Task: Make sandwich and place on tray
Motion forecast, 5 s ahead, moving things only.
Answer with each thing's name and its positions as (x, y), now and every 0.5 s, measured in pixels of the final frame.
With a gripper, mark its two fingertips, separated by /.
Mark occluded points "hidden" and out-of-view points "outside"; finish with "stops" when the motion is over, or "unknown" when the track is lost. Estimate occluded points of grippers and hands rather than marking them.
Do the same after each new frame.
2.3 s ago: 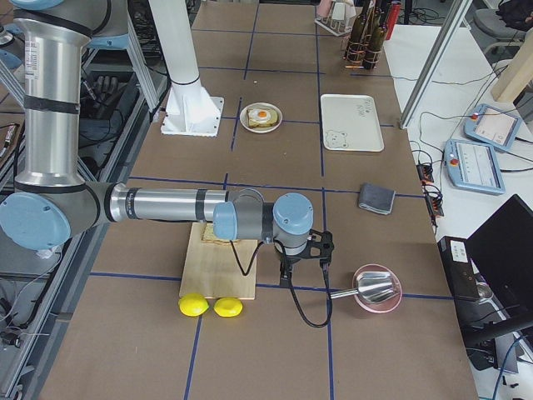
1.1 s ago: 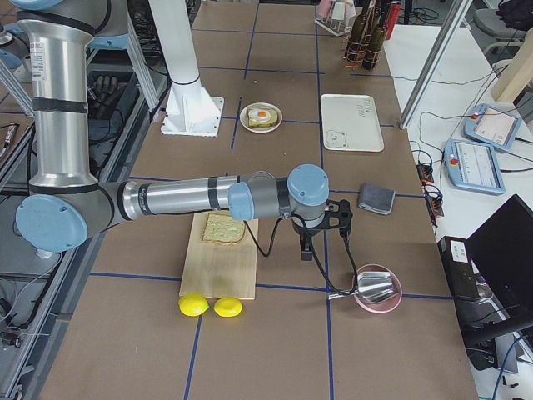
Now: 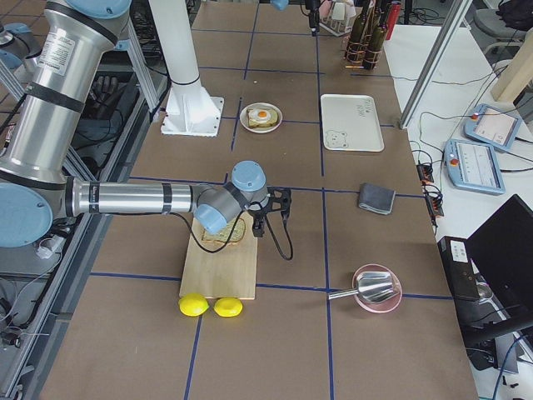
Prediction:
bread slice: (223, 228) (223, 228) (223, 228) (223, 228) (223, 228) (225, 221) (226, 213) (232, 201) (263, 159) (278, 131) (272, 123)
left gripper: (258, 237)/(259, 231) (240, 244)/(241, 237) (222, 252)/(224, 244) (216, 254)/(218, 245) (214, 253)/(216, 245) (217, 243)/(219, 236) (220, 232)/(222, 226) (227, 217)/(228, 212) (257, 173)/(258, 168) (272, 143)/(274, 139) (266, 133)/(269, 129)
right gripper: (313, 36)/(315, 33) (309, 41)/(311, 38) (305, 47)/(307, 44) stops

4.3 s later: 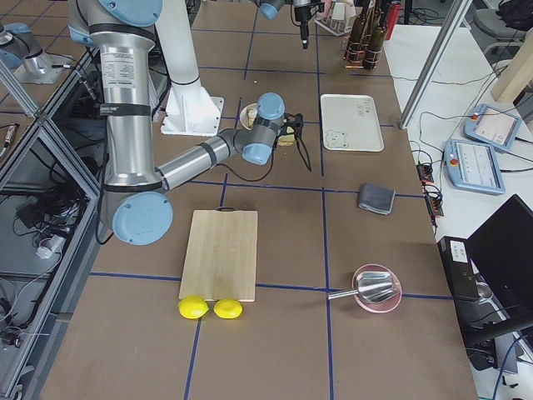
bread slice: (281, 135) (275, 127) (269, 119) (264, 112) (263, 113) (263, 113) hidden hidden hidden hidden hidden
left gripper: (274, 148)/(276, 143) (269, 137)/(271, 133) (263, 127)/(266, 124) (260, 119)/(263, 115) (268, 122)/(271, 118) (286, 136)/(289, 133) (297, 148)/(300, 145) (302, 159)/(306, 156) (304, 164)/(308, 161) stops
right gripper: (304, 49)/(306, 46) (304, 49)/(306, 46) (305, 49)/(306, 46) (304, 50)/(306, 47) (298, 58)/(300, 55) (275, 74)/(277, 70) (262, 86)/(265, 81) (258, 94)/(261, 90) (257, 98)/(259, 94) stops

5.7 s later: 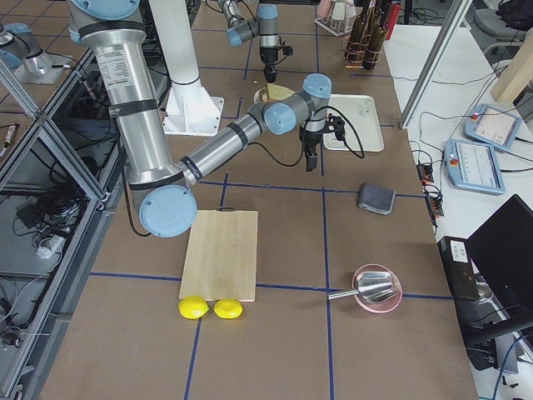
bread slice: (278, 93) (305, 97) (332, 101) (355, 105) stops
white plate with egg toast: (275, 100) (302, 105) (330, 109) (353, 114) stops
left gripper: (308, 172)/(314, 168) (312, 191)/(318, 188) (315, 210)/(323, 207) (318, 226)/(327, 224) (319, 228)/(327, 226) (318, 230)/(327, 228) (317, 233)/(325, 231) (315, 240)/(322, 238) (311, 248)/(317, 246) (306, 256)/(311, 254) (301, 266)/(305, 264)
right gripper: (270, 84)/(273, 82) (292, 91)/(296, 88) (315, 98)/(318, 95) (333, 104)/(337, 101) (326, 100)/(335, 99) (320, 91)/(329, 92) (313, 77)/(319, 78) (312, 50)/(316, 51) (314, 28)/(317, 29) (316, 11)/(319, 11) outside

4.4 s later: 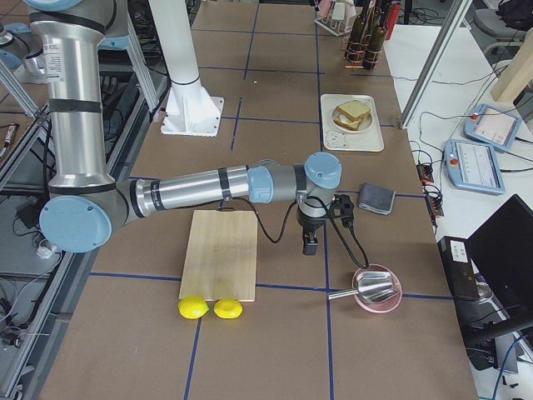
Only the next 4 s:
left gripper: (307, 255)/(312, 252) (301, 265)/(306, 262) (296, 275)/(299, 272) (290, 284)/(293, 281) stops

